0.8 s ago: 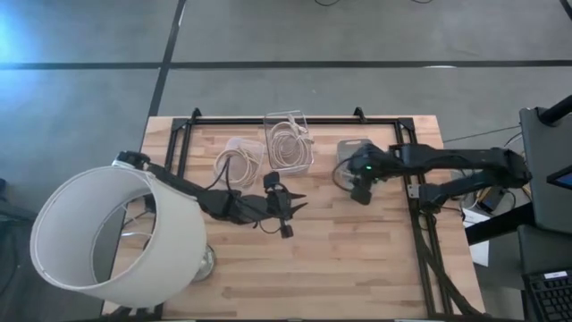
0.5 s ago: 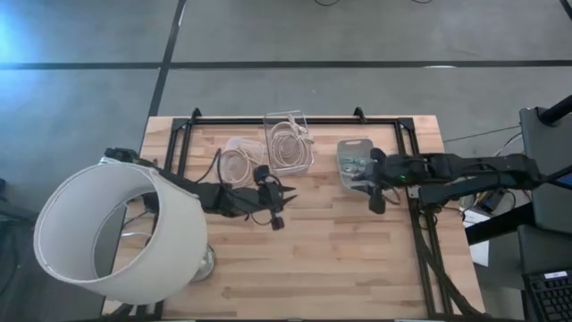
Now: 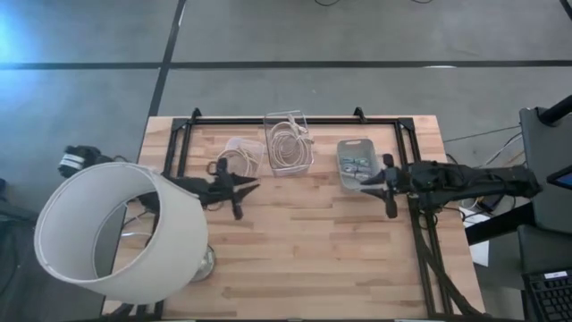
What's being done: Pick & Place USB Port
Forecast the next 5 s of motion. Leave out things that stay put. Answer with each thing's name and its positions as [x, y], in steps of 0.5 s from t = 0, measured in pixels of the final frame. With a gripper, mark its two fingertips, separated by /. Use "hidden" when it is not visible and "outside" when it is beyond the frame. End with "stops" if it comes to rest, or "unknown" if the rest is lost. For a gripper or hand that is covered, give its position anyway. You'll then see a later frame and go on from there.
robot's left gripper: [259, 178]/[261, 183] [236, 174]/[237, 179] [231, 171]/[233, 176] [226, 169]/[228, 174] [223, 170]/[224, 175] stops

